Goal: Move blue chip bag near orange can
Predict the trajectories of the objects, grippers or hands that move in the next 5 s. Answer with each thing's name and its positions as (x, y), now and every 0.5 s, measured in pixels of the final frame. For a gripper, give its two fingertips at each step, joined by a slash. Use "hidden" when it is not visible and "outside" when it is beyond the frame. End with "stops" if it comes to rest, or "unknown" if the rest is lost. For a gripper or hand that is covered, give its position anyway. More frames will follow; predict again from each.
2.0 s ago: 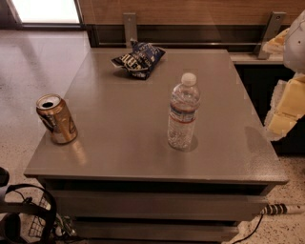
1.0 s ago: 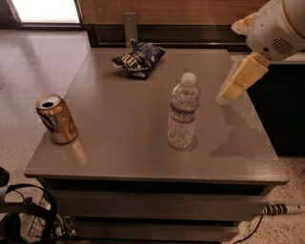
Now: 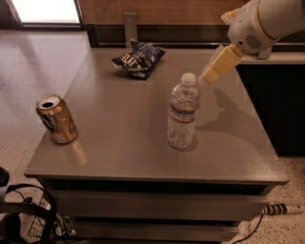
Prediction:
robot gripper with yellow fingers: (202, 82)/(223, 18) (188, 79)/(211, 16) (167, 77)/(192, 15) (161, 73)/(182, 15) (154, 69)/(173, 14) (148, 69)/(166, 19) (140, 71)/(158, 24) (131, 75)/(148, 30) (127, 79)/(142, 41) (127, 75)/(137, 48) (129, 71)/(134, 53)

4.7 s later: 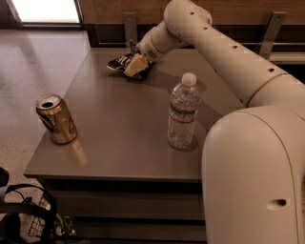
blue chip bag: (135, 61) (134, 61) (134, 60) (134, 59) (138, 51) (143, 40) (149, 28) (138, 22) (125, 30) (113, 45) (105, 62)
robot gripper with yellow fingers: (128, 74)/(135, 51) (129, 69)/(133, 54) (130, 66)/(132, 55) (130, 64)/(132, 54) (134, 55)/(135, 46) (140, 44)/(141, 34) (146, 33)/(146, 22) (136, 24)/(136, 13) (124, 33)/(123, 21) (113, 49)/(111, 36) (104, 66)/(102, 52)

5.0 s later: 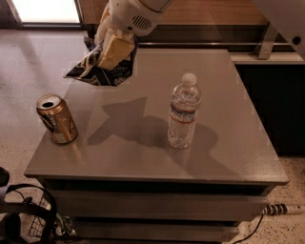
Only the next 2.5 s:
blue chip bag: (105, 62) (105, 80) (103, 90) (101, 96) (100, 95) (99, 93)
robot gripper with yellow fingers: (104, 66)/(102, 52) (104, 82)/(101, 69) (102, 93)/(99, 79) (100, 98)/(97, 85) (99, 97)/(95, 83) (98, 94)/(93, 81)

